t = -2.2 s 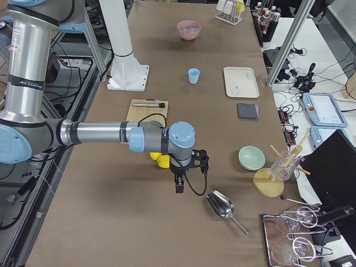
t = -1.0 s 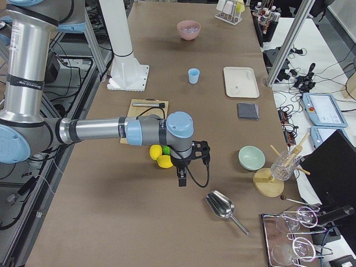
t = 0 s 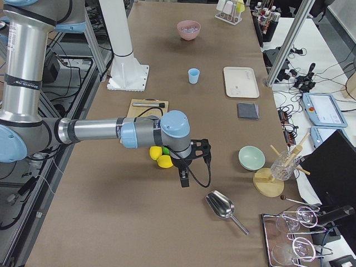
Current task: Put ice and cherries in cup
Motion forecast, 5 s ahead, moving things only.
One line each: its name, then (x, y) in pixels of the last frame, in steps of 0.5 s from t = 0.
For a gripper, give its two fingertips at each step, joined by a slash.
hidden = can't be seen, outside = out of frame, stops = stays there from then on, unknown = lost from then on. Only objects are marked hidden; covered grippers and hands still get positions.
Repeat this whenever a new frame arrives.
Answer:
robot's left gripper: outside outside outside (201, 10)/(198, 13) (192, 24)/(190, 27) (188, 30)/(185, 34) (187, 31)/(184, 35) (186, 32)/(183, 36) (185, 34)/(183, 36) (185, 34)/(183, 36) (186, 31)/(184, 33)

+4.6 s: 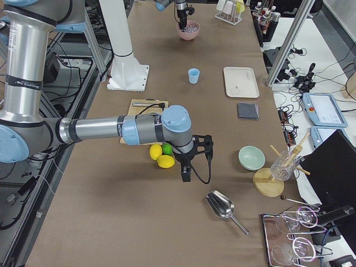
clear ice cube: (183, 29) (189, 28) (195, 27) (201, 33) (201, 50) (198, 58) (196, 65) (195, 68) hidden hidden hidden
robot's left gripper: (185, 34)/(183, 35) (187, 30)/(185, 32) (195, 27)/(194, 29) (203, 35)/(202, 35) (201, 52)/(201, 52) (200, 62)/(200, 62) (197, 66)/(196, 67) (196, 69)/(196, 70) (193, 71)/(192, 72) stops
robot's right gripper: (188, 160)/(189, 179) (188, 160)/(189, 179) (188, 160)/(189, 179) (188, 160)/(189, 179) (188, 160)/(189, 179) (189, 160)/(189, 179) (192, 158)/(193, 178) (195, 159)/(196, 178) stops

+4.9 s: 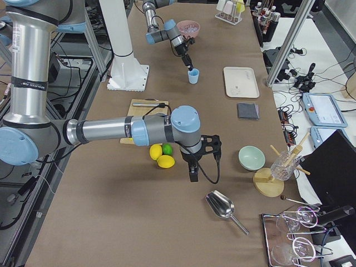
robot's left gripper: (193, 70)/(192, 72) (193, 66)/(191, 69) (193, 49)/(190, 54) (196, 28)/(192, 33) (193, 22)/(187, 27) (191, 23)/(183, 27) (188, 25)/(182, 27) (186, 27)/(181, 29) stops

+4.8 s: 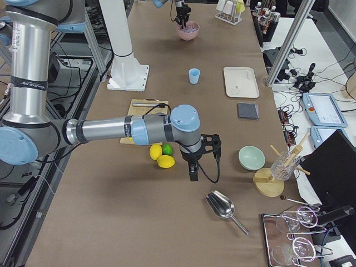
clear ice cube: (184, 28) (190, 26) (197, 25) (200, 30) (198, 45) (197, 61) hidden hidden hidden hidden hidden
robot's left gripper: (185, 29)/(182, 31) (185, 29)/(183, 30) (192, 25)/(190, 26) (205, 30)/(203, 31) (203, 52)/(202, 53) (198, 66)/(197, 66) (196, 70)/(196, 70) (196, 68)/(195, 69) (194, 54)/(192, 56) (204, 29)/(199, 33) (203, 7)/(197, 12)

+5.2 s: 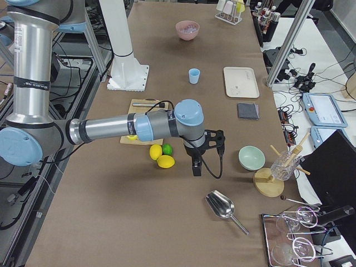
dark red cherries: hidden hidden (190, 145) (190, 145) (190, 145) (190, 145) (190, 143) (191, 141) (193, 128) (197, 102) (200, 80)
robot's right gripper: (199, 154)/(199, 173) (204, 134)/(202, 151) (200, 124)/(201, 137) (196, 127)/(200, 137) (194, 132)/(198, 141) (191, 136)/(194, 144) (190, 140)/(193, 145) (191, 141)/(191, 143) (196, 130)/(196, 130) (205, 100)/(205, 100) (201, 77)/(201, 77)

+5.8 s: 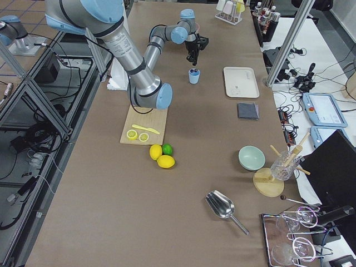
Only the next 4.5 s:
robot's right gripper: (195, 65)/(194, 66) (197, 63)/(193, 70) (203, 70)/(199, 79) (215, 91)/(214, 103) (213, 133)/(216, 149) (196, 163)/(196, 182) (183, 172)/(181, 193) (184, 170)/(182, 191) (185, 174)/(184, 194) (185, 174)/(185, 194)

